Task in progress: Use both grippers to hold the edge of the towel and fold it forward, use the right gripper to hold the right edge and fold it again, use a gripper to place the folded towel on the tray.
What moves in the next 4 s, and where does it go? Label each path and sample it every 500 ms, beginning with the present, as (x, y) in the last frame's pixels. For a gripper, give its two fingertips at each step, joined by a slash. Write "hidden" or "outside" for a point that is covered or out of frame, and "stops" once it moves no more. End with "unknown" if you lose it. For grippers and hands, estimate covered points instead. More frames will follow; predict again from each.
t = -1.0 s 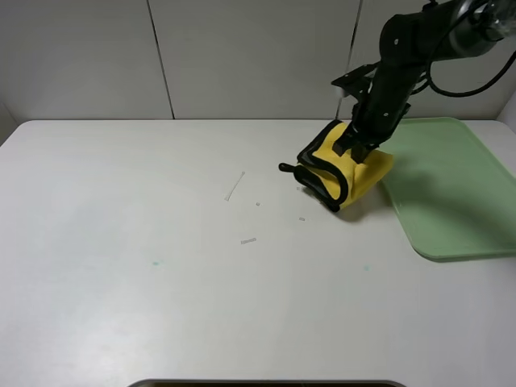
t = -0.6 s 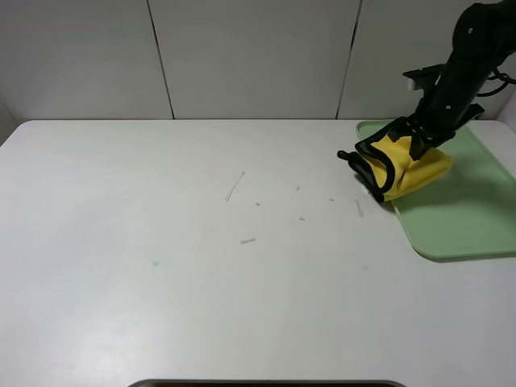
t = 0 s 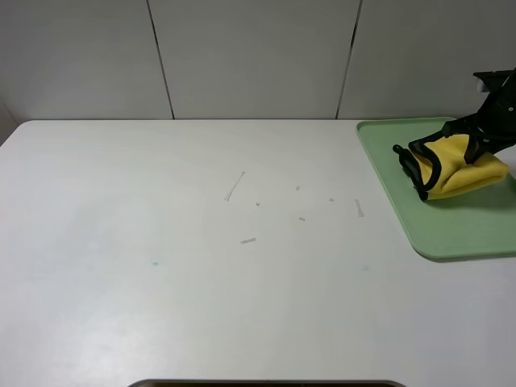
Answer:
yellow towel with black trim: (451, 165) (452, 176) stops
right gripper: (466, 162)/(471, 164) (446, 158)/(499, 157) (463, 152)/(514, 150) (490, 153)/(514, 153) outside outside outside outside outside

